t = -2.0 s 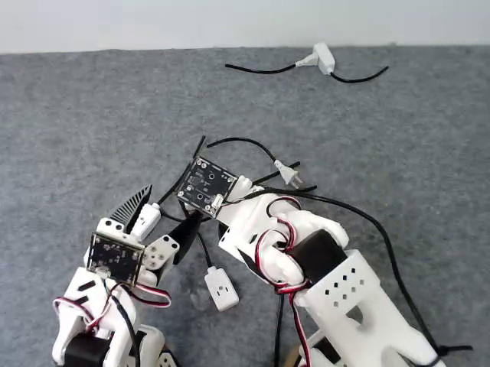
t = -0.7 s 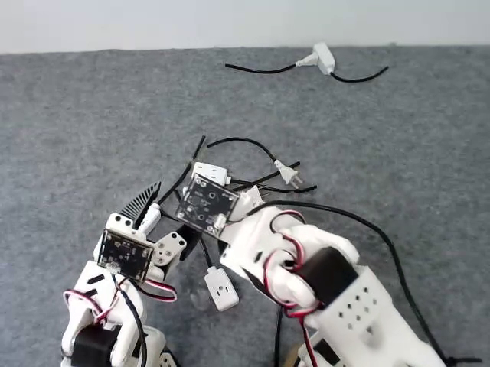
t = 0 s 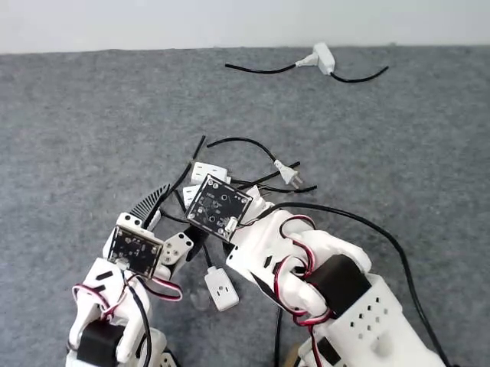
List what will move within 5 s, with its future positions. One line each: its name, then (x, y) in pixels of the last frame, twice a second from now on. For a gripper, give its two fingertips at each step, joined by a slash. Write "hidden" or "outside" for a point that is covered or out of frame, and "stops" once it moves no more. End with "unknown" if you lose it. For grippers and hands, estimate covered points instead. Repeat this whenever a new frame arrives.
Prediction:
left gripper: (169, 183)/(214, 222) (177, 185)/(218, 226) (177, 185)/(218, 226) (178, 187)/(219, 227) (150, 182)/(196, 205) (93, 171)/(146, 169) (60, 175)/(114, 161) (60, 175)/(114, 161) (63, 174)/(118, 160) (66, 172)/(121, 160) (67, 172)/(122, 160)
right gripper: (217, 225)/(225, 216) (217, 224)/(226, 216) (217, 224)/(226, 216) (218, 224)/(226, 216) (214, 218)/(223, 210) (191, 200)/(200, 192) (199, 198)/(208, 190) (223, 206)/(233, 199) (232, 226)/(242, 220) (240, 247)/(251, 241) (235, 265)/(246, 258)

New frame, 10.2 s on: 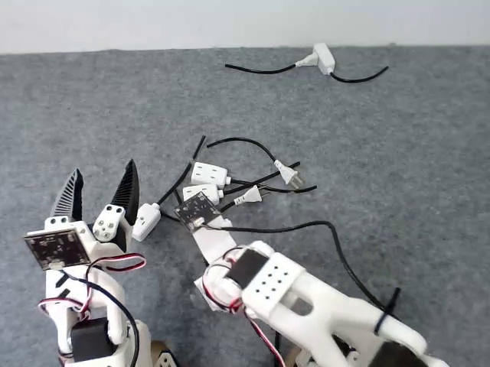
white socket block with black cord: (221, 288) (221, 288) (227, 286) (239, 280) (247, 275) stops
white socket block with black cord: (211, 174) (211, 174) (211, 174) (211, 174) (211, 174) (211, 174) (211, 174) (211, 175) (213, 180) (215, 185) (216, 187)
white plug with black cord: (249, 196) (249, 196) (249, 196) (249, 196) (249, 196) (249, 196) (249, 196) (247, 194) (239, 188) (231, 181) (206, 161)
white plug with black cord: (287, 173) (287, 173) (287, 173) (287, 173) (287, 173) (287, 173) (287, 173) (287, 175) (285, 186) (283, 197) hidden
white plug with black cord: hidden hidden hidden (255, 269) (265, 263) stops
left gripper: (77, 168)/(132, 158) (77, 168)/(132, 158) (78, 168)/(132, 159) (79, 168)/(134, 159) (81, 168)/(137, 160) (93, 169)/(146, 163) (93, 169)/(146, 163) (93, 169)/(146, 163) (92, 169)/(146, 163) (92, 169)/(146, 163) (100, 168)/(154, 166)
right gripper: (229, 276)/(254, 257) (228, 278)/(256, 258) (228, 260)/(256, 240) (236, 227)/(259, 203) (256, 209)/(268, 179) (255, 208)/(264, 178) (251, 203)/(258, 178) (246, 198)/(251, 184) (238, 192)/(242, 179) (230, 186)/(233, 175) (205, 167)/(206, 156)

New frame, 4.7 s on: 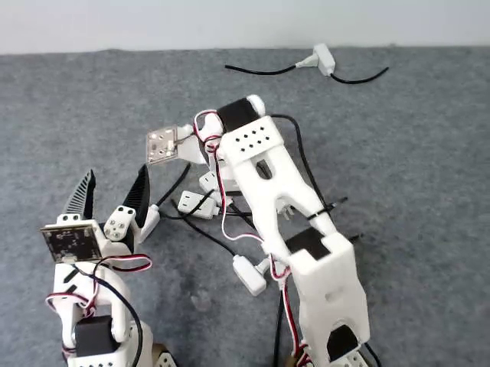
white plug with black cord: (228, 178) (191, 149) (172, 154) (161, 171) (163, 174) (169, 174) (176, 174) stops
left gripper: (92, 169)/(145, 164) (105, 167)/(159, 167) (121, 169)/(173, 179) (98, 171)/(155, 172) (94, 170)/(151, 169) (97, 169)/(154, 169) (100, 167)/(156, 168) stops
right gripper: (227, 183)/(230, 173) (191, 155)/(191, 144) (173, 160)/(171, 148) (161, 177)/(159, 165) (168, 176)/(170, 160) (179, 171)/(187, 149) (190, 166)/(203, 139) (183, 170)/(201, 137) (172, 175)/(194, 136) (169, 189)/(188, 143) (169, 195)/(179, 157)

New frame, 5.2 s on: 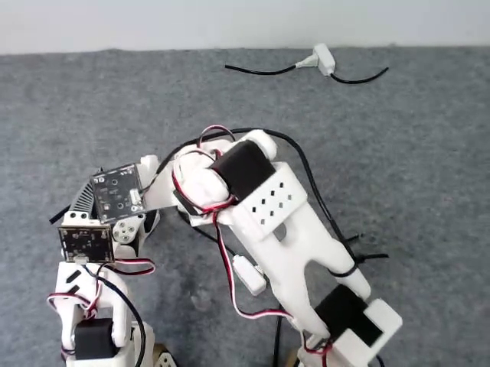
white plug with black cord: (177, 174) (170, 184) (166, 183) (157, 176) hidden (140, 126) (170, 115) (196, 152) (204, 164) stops
left gripper: (101, 167)/(157, 168) (101, 167)/(157, 168) (106, 167)/(162, 170) (108, 167)/(165, 172) (120, 168)/(173, 179) (123, 168)/(175, 180) (128, 170)/(182, 177) (129, 169)/(182, 177) (107, 167)/(161, 169) (107, 167)/(161, 169) (102, 168)/(156, 168)
right gripper: (168, 196)/(175, 164) (170, 190)/(170, 178) (166, 188)/(166, 177) (157, 181)/(155, 170) (139, 169)/(138, 158) (137, 141)/(139, 129) (168, 121)/(172, 110) (194, 158)/(198, 147) (201, 170)/(206, 158) (201, 169)/(207, 156) (202, 170)/(214, 152)

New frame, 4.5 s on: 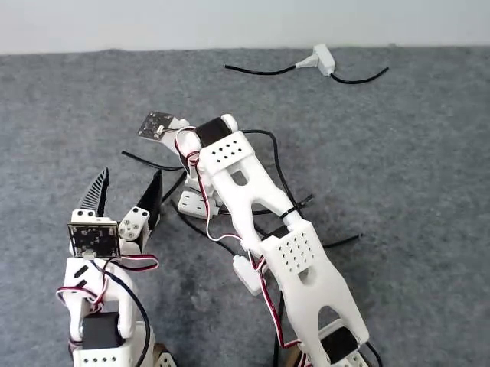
white plug with black cord: (204, 163) (207, 163) (213, 163) (220, 163) stops
left gripper: (107, 167)/(161, 169) (102, 168)/(156, 168) (106, 169)/(160, 170) (121, 170)/(173, 177) (124, 186)/(174, 198) (123, 220)/(170, 233) (126, 241)/(169, 256) (128, 246)/(170, 261) stops
right gripper: (201, 169)/(207, 156) (202, 170)/(214, 152) (214, 145)/(243, 116) (248, 126)/(311, 90) (281, 172)/(365, 143) (304, 214)/(395, 191) (314, 245)/(404, 226) (315, 265)/(400, 248) (315, 271)/(399, 255) stops

